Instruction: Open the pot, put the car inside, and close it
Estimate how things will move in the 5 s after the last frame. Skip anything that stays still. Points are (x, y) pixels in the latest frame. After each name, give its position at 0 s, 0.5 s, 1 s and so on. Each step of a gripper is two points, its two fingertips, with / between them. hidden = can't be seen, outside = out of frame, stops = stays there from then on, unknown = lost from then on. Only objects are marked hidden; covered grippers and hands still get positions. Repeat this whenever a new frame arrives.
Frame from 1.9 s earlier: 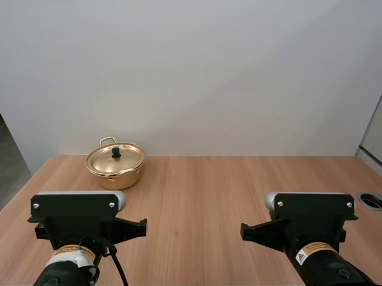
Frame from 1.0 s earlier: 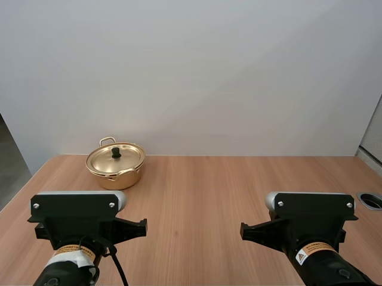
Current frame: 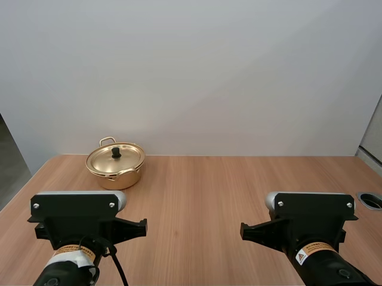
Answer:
robot's left gripper: (109, 201)/(109, 201) (109, 201)/(109, 201) (109, 201)/(109, 201) (109, 199)/(109, 199) (108, 197)/(108, 197) (107, 197)/(107, 197) (88, 146)/(88, 146) (77, 123)/(77, 123) (74, 119)/(79, 120) (94, 133)/(122, 144) (100, 140)/(126, 144)
robot's right gripper: (274, 211)/(274, 211) (274, 211)/(274, 211) (274, 211)/(274, 211) (270, 211)/(270, 211) (273, 204)/(273, 204) (282, 211)/(282, 211) (278, 155)/(278, 155) (287, 109)/(287, 109) (289, 179)/(291, 179) (280, 212)/(310, 202) (289, 221)/(321, 210)

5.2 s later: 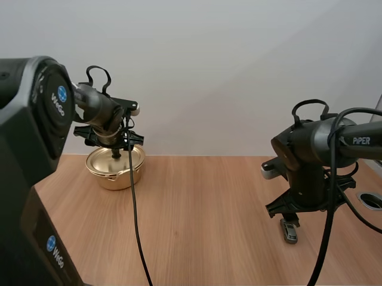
gold lid with black knob: (115, 159) (116, 159) (115, 155) (114, 152) (113, 153) (113, 155) (113, 155) (113, 155) (114, 153) (116, 152) (116, 147)
robot's left gripper: (103, 143)/(128, 147) (114, 153)/(123, 154) (111, 131)/(120, 132) (98, 89)/(99, 89) (95, 84)/(96, 84) (89, 97)/(103, 99) (96, 125)/(122, 131) (107, 145)/(130, 150) (111, 141)/(133, 147) (115, 148)/(129, 152) (114, 131)/(123, 133)
robot's right gripper: (295, 222)/(328, 210) (299, 222)/(332, 210) (299, 220)/(332, 210) (281, 220)/(314, 214) (272, 238)/(303, 234) (272, 239)/(302, 234) (284, 213)/(314, 206) (299, 142)/(335, 135) (294, 148)/(329, 143) (296, 152)/(332, 146) (291, 154)/(327, 150)

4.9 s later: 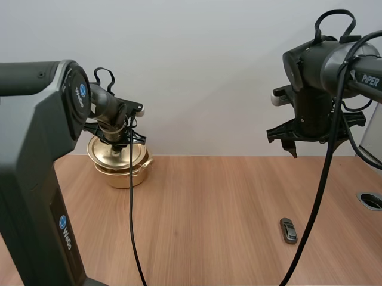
gold lid with black knob: (117, 151) (110, 133) (103, 115) (95, 97) (88, 87) (67, 70) (27, 58) (6, 41) (0, 19) (0, 16) (0, 13)
dark gray toy car: (289, 231) (289, 231) (289, 231) (289, 231) (289, 231) (285, 220) (226, 151) (180, 132) (143, 144) (125, 156) (123, 165)
robot's left gripper: (117, 140)/(126, 142) (97, 81)/(108, 84) (90, 82)/(102, 85) (93, 83)/(106, 85) (86, 71)/(100, 74) (69, 55)/(86, 59) outside/(28, 39) outside outside outside outside
robot's right gripper: (295, 154)/(331, 148) (282, 165)/(317, 165) (275, 224)/(310, 225) (272, 226)/(304, 224) (273, 246)/(300, 242) (279, 231)/(293, 230) (220, 150)/(232, 148) (161, 132)/(172, 128) (136, 144)/(146, 140) (121, 156)/(131, 151) (113, 160)/(129, 150)

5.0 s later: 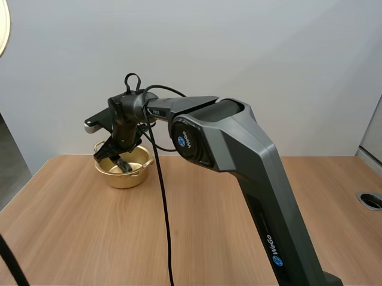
gold lid with black knob: (0, 13) (0, 13) (34, 85) (76, 108) (100, 125) (124, 142) (126, 151) (127, 154) stops
dark gray toy car: (123, 165) (116, 170) (116, 170) (116, 170) (116, 170) (116, 170) (116, 170) hidden hidden hidden hidden
robot's left gripper: outside outside (22, 70)/(43, 76) (83, 94)/(96, 97) (113, 137)/(123, 138) (123, 134)/(133, 134) (125, 144)/(134, 144) (125, 150)/(134, 150) (124, 155)/(134, 156) (112, 149)/(134, 153) (113, 113)/(125, 116)
robot's right gripper: (113, 160)/(129, 150) (125, 137)/(142, 123) (191, 84)/(191, 84) outside outside outside outside outside stops

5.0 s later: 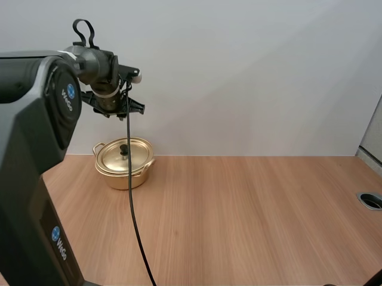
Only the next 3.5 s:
robot's left gripper: (113, 113)/(125, 116) (100, 39)/(100, 39) (80, 42)/(80, 42) (67, 57)/(68, 57) (68, 91)/(68, 91) (104, 203)/(105, 203) stops
robot's right gripper: outside outside (297, 14)/(297, 14) (265, 92)/(265, 92) (293, 110)/(293, 110) (267, 174)/(267, 174) (286, 202)/(286, 202) (272, 210)/(272, 210)

